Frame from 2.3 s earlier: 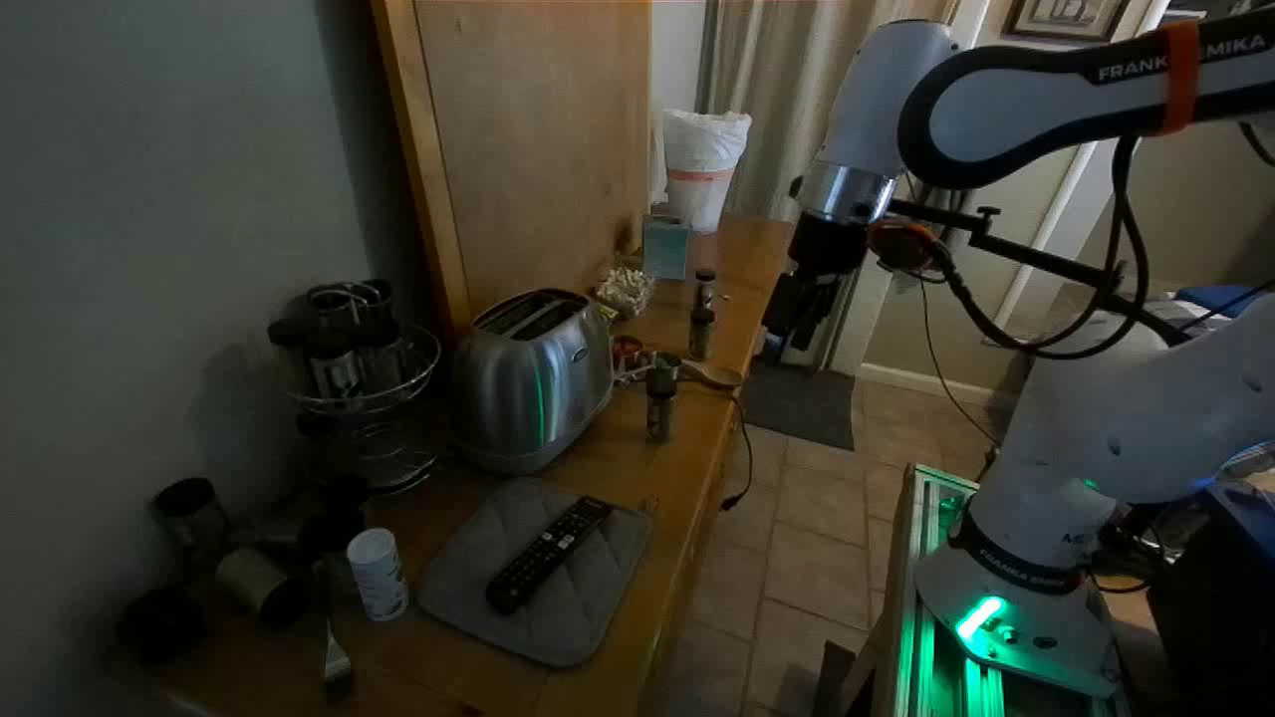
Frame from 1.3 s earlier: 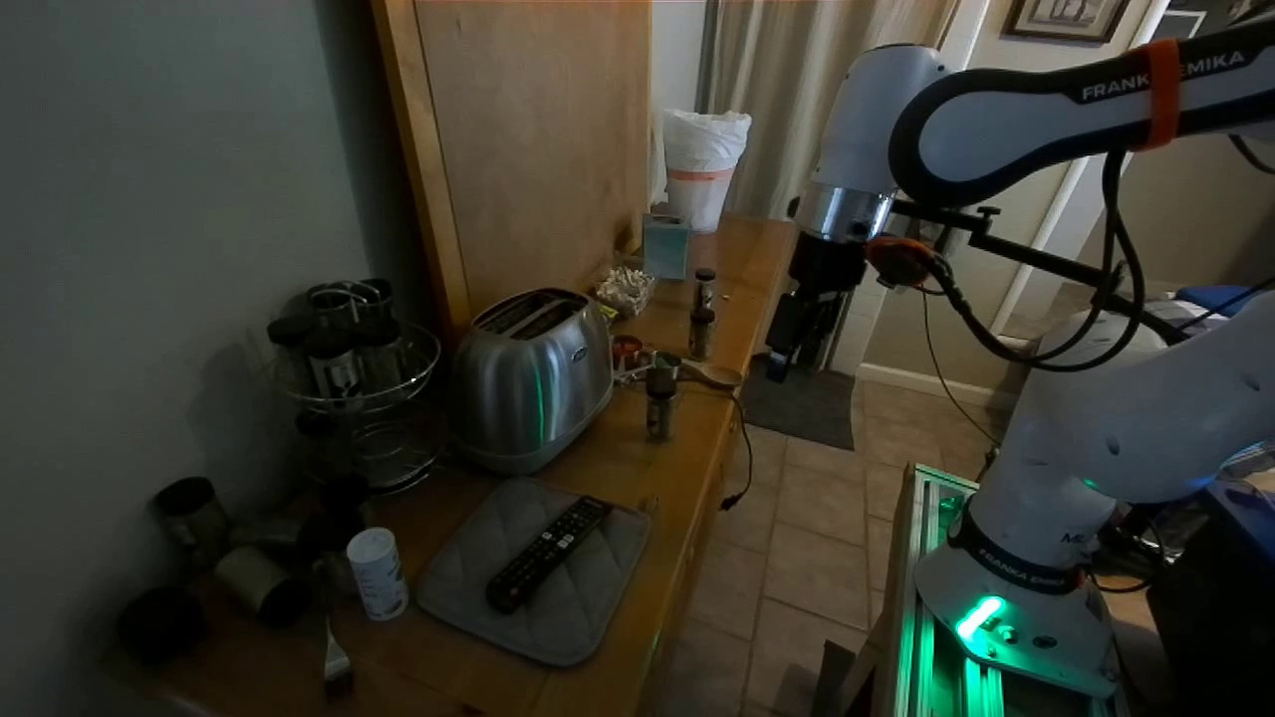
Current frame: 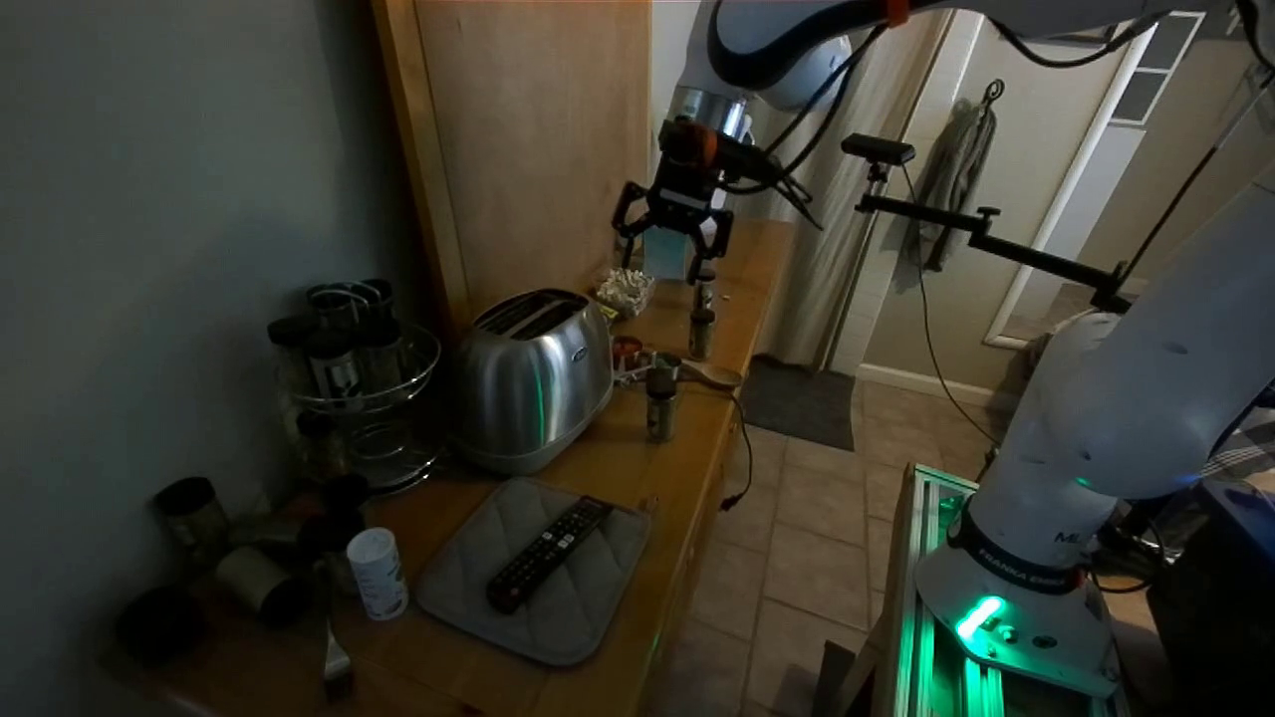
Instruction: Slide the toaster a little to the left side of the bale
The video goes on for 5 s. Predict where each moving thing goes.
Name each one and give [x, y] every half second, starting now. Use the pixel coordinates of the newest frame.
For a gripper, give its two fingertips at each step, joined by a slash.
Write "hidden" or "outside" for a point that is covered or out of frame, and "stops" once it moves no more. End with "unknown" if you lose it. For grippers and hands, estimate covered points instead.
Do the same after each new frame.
gripper: [688, 282]/[628, 268] [674, 289]/[611, 272] [674, 289]/[611, 271] [651, 281]/[592, 258] [627, 256]/[567, 238] [614, 253]/[555, 244] [595, 266]/[538, 261] [578, 279]/[523, 276] [576, 287]/[522, 285] [579, 293]/[525, 295] [586, 292]/[531, 295]

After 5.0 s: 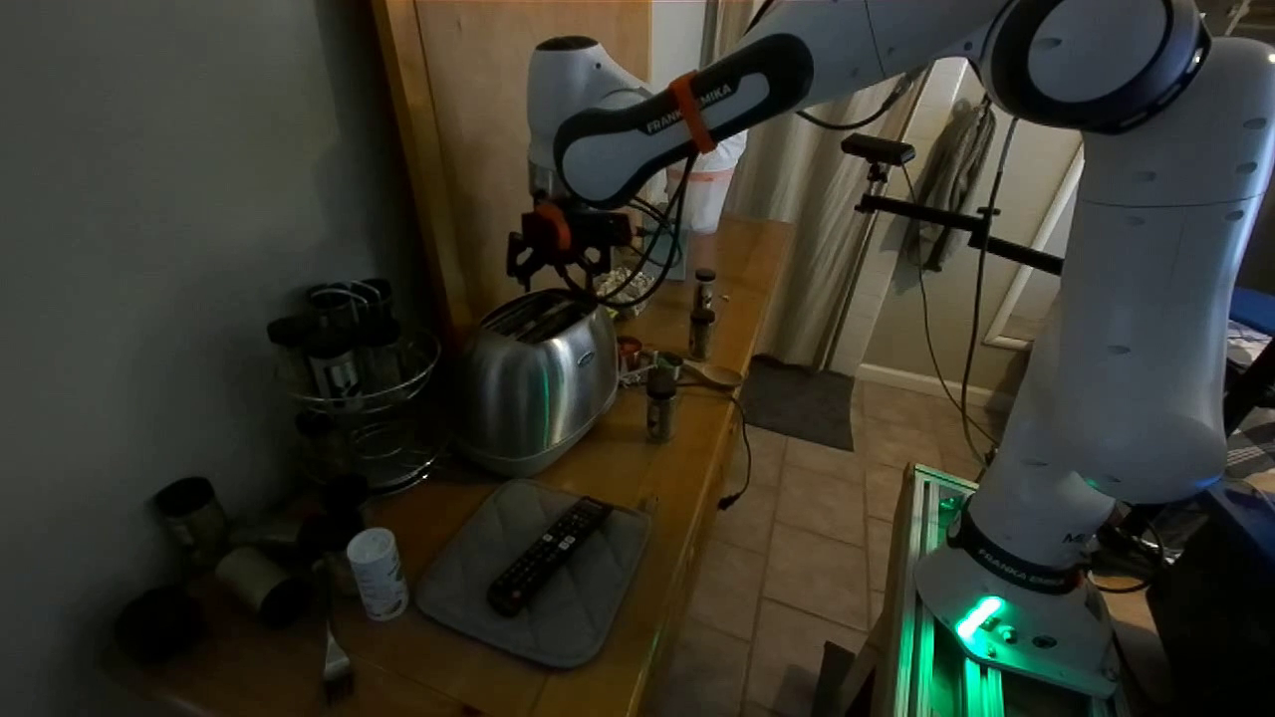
stainless steel toaster: [536, 380] [537, 383] [538, 385] [538, 387] [538, 391] [540, 395] [538, 397] [534, 401] [532, 402] stops
gray quilted pot holder: [536, 572] [536, 575] [536, 579] [536, 582] [536, 584] [538, 588] [538, 593] [540, 596] [540, 597] [543, 601] [548, 609]
black remote control: [548, 556] [550, 558] [551, 561] [552, 565] [554, 568] [556, 572] [558, 575] [560, 580] [562, 582] stops
gripper: [586, 292]/[531, 295] [588, 292]/[533, 296] [589, 292]/[534, 298] [588, 294]/[533, 302] [590, 297]/[534, 306] [593, 300]/[537, 311] [596, 303]/[539, 315] [580, 307]/[523, 313] stops

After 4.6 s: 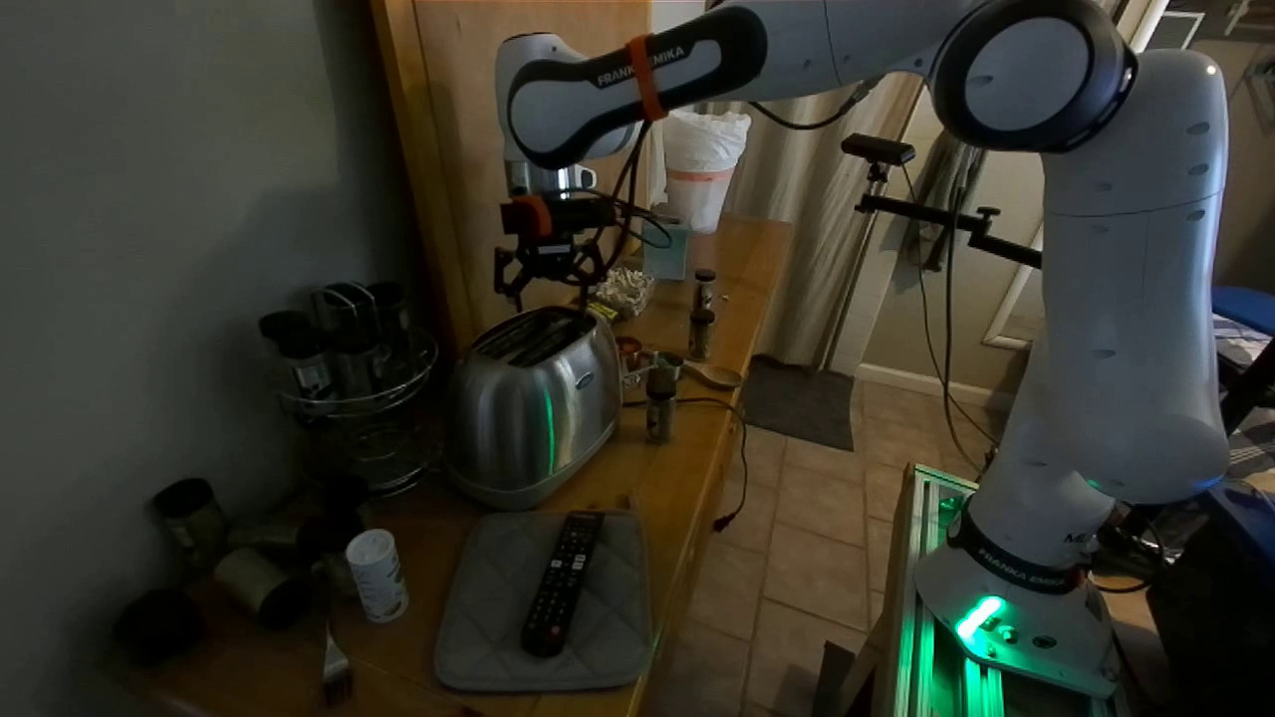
stainless steel toaster: [532, 406] [532, 412] [533, 413] [533, 414] [534, 414] [536, 419] [533, 423] [530, 433] [529, 443] [528, 453] [528, 461]
gray quilted pot holder: [544, 601] [550, 611] [551, 612] [551, 613] [552, 613] [556, 620] [565, 629] [577, 640] [588, 648] [600, 656] [608, 661]
black remote control: [562, 584] [565, 591] [566, 592] [567, 593] [568, 594] [570, 600] [577, 609] [589, 620] [602, 632] [615, 643] [627, 650]
gripper: [583, 311]/[525, 319] [581, 315]/[523, 323] [581, 314]/[523, 323] [581, 314]/[523, 324] [588, 316]/[533, 335] [583, 318]/[531, 341] [577, 323]/[526, 347] [570, 329]/[520, 355] [565, 335]/[515, 363] [558, 342]/[509, 373] [552, 348]/[504, 382]

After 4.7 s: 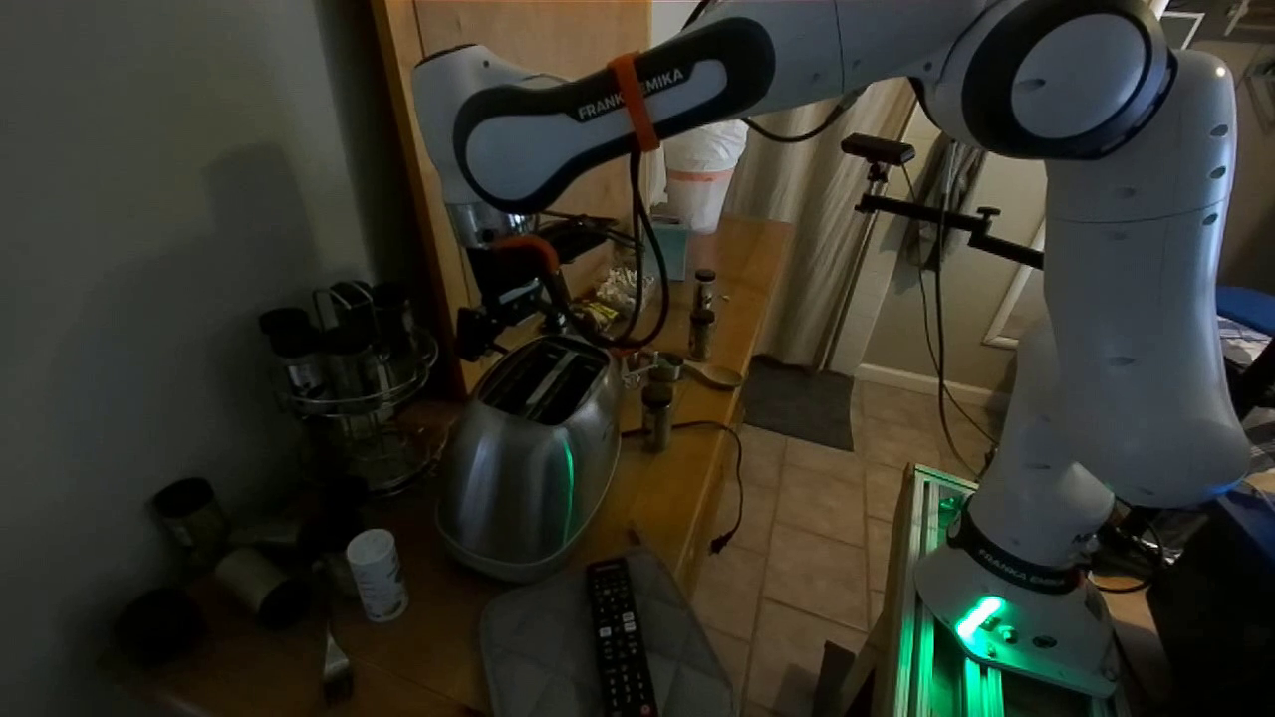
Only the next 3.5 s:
black remote control: [620, 647] [630, 651] [641, 654] stops
gripper: [556, 343]/[508, 376] [549, 352]/[501, 387] [542, 358]/[493, 393] [522, 363]/[467, 393] [540, 333]/[483, 358] [582, 285]/[525, 306] [637, 281]/[581, 303] [675, 295]/[638, 322]

